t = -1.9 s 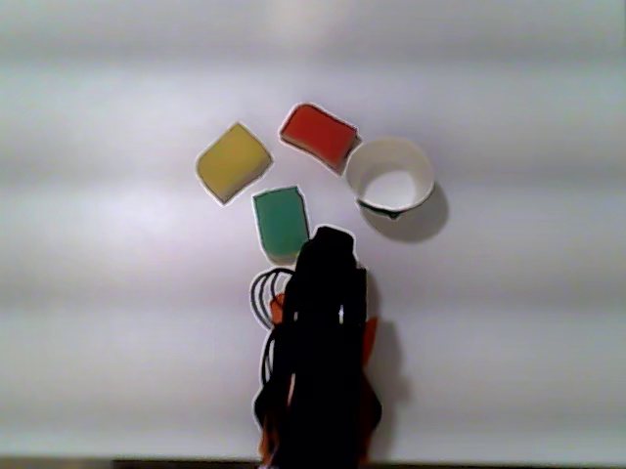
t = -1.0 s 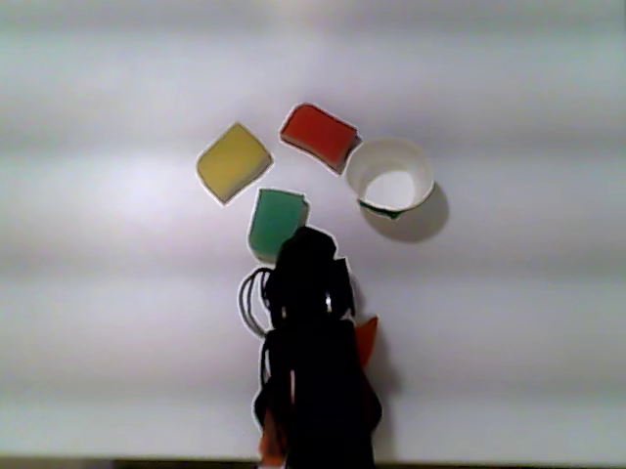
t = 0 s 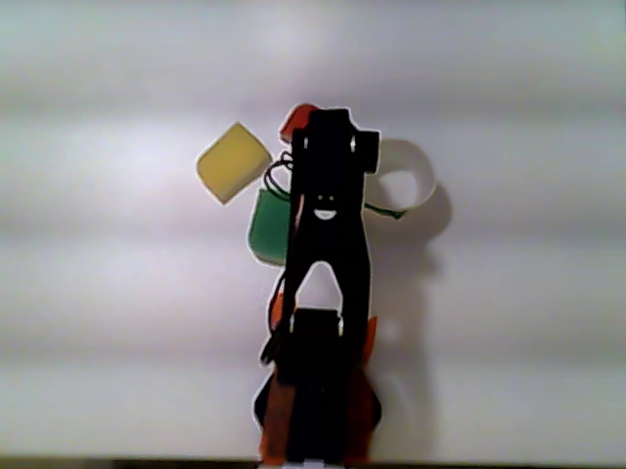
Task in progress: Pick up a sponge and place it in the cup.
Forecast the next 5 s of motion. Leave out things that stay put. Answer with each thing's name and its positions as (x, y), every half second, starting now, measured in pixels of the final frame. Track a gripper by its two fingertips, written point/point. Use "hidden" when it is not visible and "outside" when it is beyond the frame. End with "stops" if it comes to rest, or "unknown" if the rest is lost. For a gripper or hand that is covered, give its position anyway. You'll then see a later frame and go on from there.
red sponge: (319, 136) (319, 136) (319, 136) (319, 136) (319, 136) (319, 136) (324, 130) (328, 130) (336, 114) (373, 112) (395, 149)
black robot gripper: (329, 159)/(329, 168) (334, 133)/(335, 143) (324, 136)/(324, 150) (342, 130)/(332, 165) (336, 106)/(315, 157) (335, 105)/(313, 157) (333, 111)/(318, 148) (334, 117)/(323, 144) (341, 102)/(331, 128) (378, 100)/(368, 126) (400, 137)/(389, 163)

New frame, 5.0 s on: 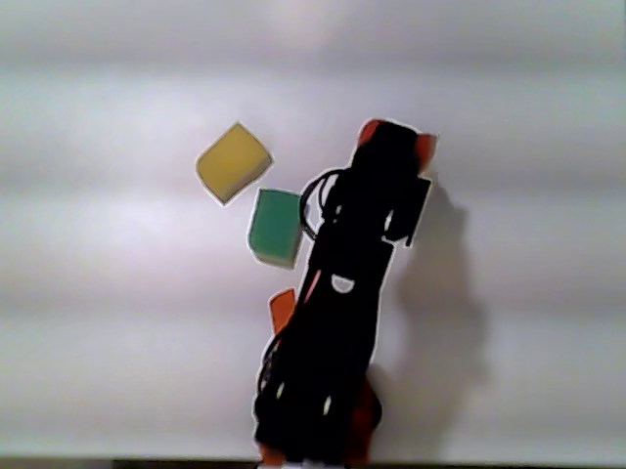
red sponge: (395, 149) (389, 149) hidden hidden hidden (382, 196) stops
black robot gripper: (400, 137)/(389, 163) (393, 137)/(384, 163) (392, 135)/(382, 170) (391, 133)/(379, 176) (394, 127)/(380, 175) (381, 158)/(367, 200) (336, 191)/(333, 213) (314, 200)/(314, 210) (310, 200)/(310, 208) (317, 217)/(316, 226) (326, 241)/(325, 250)

